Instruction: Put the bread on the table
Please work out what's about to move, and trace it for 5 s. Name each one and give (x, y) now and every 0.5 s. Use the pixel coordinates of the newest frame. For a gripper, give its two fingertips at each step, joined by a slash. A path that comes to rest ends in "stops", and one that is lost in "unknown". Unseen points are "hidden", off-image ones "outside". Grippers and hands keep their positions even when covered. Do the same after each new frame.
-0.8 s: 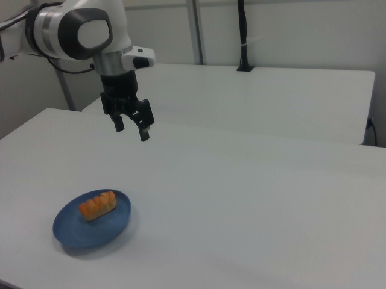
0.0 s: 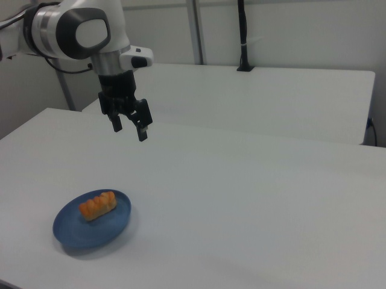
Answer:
golden bread loaf: (98, 206) (98, 206) (98, 206) (97, 203) (97, 199) (97, 195) (106, 168) (118, 158) (129, 155) (141, 152) (143, 166)
gripper: (144, 139)/(121, 131) (124, 159)/(100, 153) (105, 189)/(85, 183) (106, 206)/(90, 198) (105, 212)/(98, 208) (105, 204)/(102, 203) (114, 176)/(112, 175) (130, 142)/(127, 140) (144, 145)/(139, 142) (150, 156)/(144, 152) (152, 171)/(146, 168)

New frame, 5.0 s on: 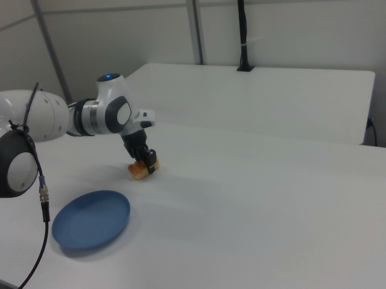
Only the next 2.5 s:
gripper: (153, 172)/(146, 168) (156, 171)/(141, 165) (157, 158)/(140, 152) (149, 143)/(132, 138) (138, 143)/(121, 137) (125, 155)/(107, 150)

